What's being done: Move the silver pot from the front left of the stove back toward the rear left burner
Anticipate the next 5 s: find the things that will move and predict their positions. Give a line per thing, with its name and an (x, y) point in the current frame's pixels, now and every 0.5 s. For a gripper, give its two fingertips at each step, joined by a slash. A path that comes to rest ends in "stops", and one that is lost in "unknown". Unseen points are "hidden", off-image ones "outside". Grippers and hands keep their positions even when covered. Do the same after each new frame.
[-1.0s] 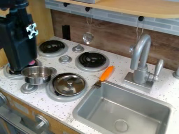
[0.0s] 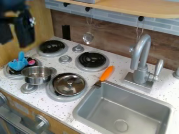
silver pot: (36, 75) (36, 75) (36, 75) (36, 75) (36, 75) (36, 75) (36, 75) (35, 75) (35, 74) (33, 69) (32, 64)
blue plush toy: (20, 63) (20, 63) (20, 63) (20, 63) (20, 63) (20, 63) (20, 63) (20, 63) (20, 62) (18, 62) (16, 61)
black robot gripper: (27, 46)/(6, 43) (39, 57)/(22, 51) (41, 58)/(27, 51) (41, 59)/(28, 52) (39, 65)/(33, 56) (38, 72)/(34, 62) (37, 79)/(36, 69) (35, 86)/(37, 72) (34, 85)/(36, 74) (35, 80)/(35, 73) (35, 76)/(34, 71)

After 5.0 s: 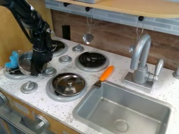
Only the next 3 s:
silver pot: (32, 64) (37, 64) (46, 63) (48, 62) stops
black robot gripper: (35, 76)/(34, 71) (41, 70)/(39, 67) (48, 62)/(47, 60) (51, 63)/(50, 60) (52, 65)/(51, 62) (54, 67)/(52, 64) (55, 68)/(53, 65)

